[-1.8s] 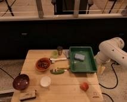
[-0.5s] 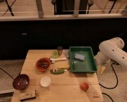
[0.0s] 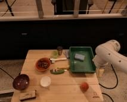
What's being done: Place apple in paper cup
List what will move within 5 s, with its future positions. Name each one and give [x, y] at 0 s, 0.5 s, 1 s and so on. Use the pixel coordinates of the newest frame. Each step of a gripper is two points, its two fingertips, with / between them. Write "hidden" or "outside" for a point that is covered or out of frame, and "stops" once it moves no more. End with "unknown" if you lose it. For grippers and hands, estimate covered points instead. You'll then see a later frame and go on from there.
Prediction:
red apple: [84, 87] [84, 87] [84, 87] [84, 87] [84, 87] [84, 87] [84, 87] [84, 87] [85, 87] [87, 89] [88, 91]
robot's right gripper: [98, 77]/[94, 62] [98, 79]/[93, 64] [97, 82]/[90, 67] [97, 86]/[89, 71] [97, 89]/[88, 74] [97, 91]/[87, 77] [96, 94]/[86, 80] [97, 95]/[85, 82] [97, 96]/[85, 83] [97, 96]/[85, 84] [98, 96]/[85, 85]

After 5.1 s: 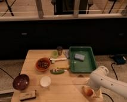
robot's right gripper: [98, 96]/[85, 85] [99, 97]/[86, 86] [100, 97]/[86, 86] [100, 97]/[87, 86] [101, 96]/[87, 86] [101, 96]/[87, 87] [101, 96]/[87, 87] [101, 96]/[87, 87] [98, 96]/[84, 87] [98, 97]/[83, 88] [96, 96]/[85, 90]

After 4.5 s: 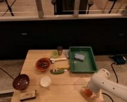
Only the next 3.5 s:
red apple: [88, 93] [89, 92] [89, 91] [90, 91] [91, 90] [91, 89] [92, 89] [93, 88]
robot's right gripper: [98, 97]/[83, 88] [96, 96]/[85, 90] [91, 94]/[89, 92] [91, 93]/[90, 93] [92, 92]/[91, 91] [93, 91]/[92, 90] [94, 90]/[92, 89] [93, 88]/[91, 87]

